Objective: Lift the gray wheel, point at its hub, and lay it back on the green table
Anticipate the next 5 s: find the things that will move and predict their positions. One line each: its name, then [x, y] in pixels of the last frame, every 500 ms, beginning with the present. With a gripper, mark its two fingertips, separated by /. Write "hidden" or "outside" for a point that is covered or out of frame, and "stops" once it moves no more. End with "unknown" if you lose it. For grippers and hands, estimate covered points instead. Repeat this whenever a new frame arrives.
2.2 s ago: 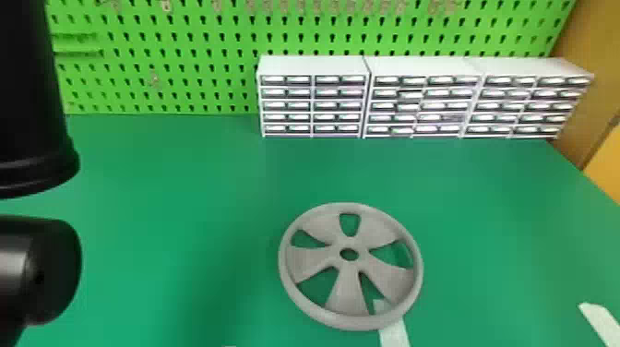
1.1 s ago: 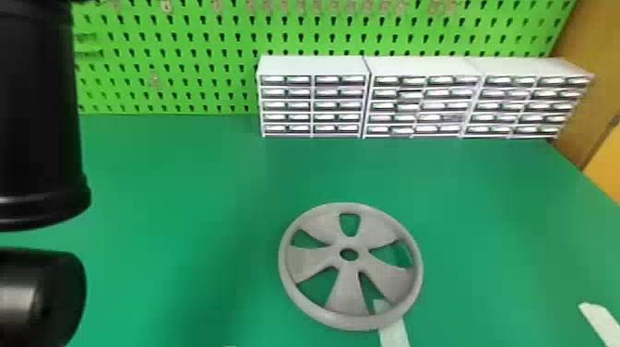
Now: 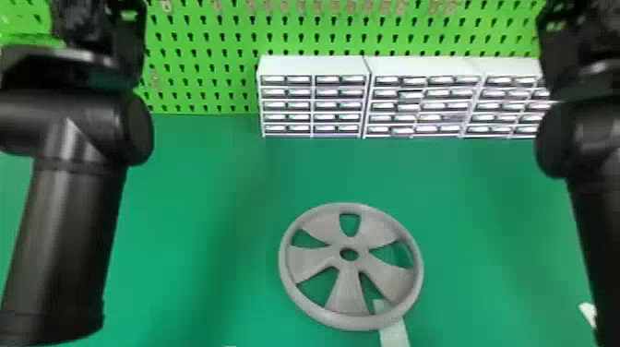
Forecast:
robot's left gripper: outside [107, 1]/outside [131, 87]/[196, 84] [139, 118]/[201, 114] [147, 149]/[208, 146] [164, 164]/[222, 163] [169, 160]/[227, 160] [170, 156]/[228, 157] stops
robot's right gripper: outside [481, 7]/[546, 2] [462, 80]/[516, 77] [471, 118]/[525, 119] [472, 151]/[524, 152] [463, 175]/[513, 177] [453, 178]/[515, 181] [452, 176]/[514, 179] [454, 175]/[515, 177] [456, 171]/[519, 173] [455, 169]/[517, 171]

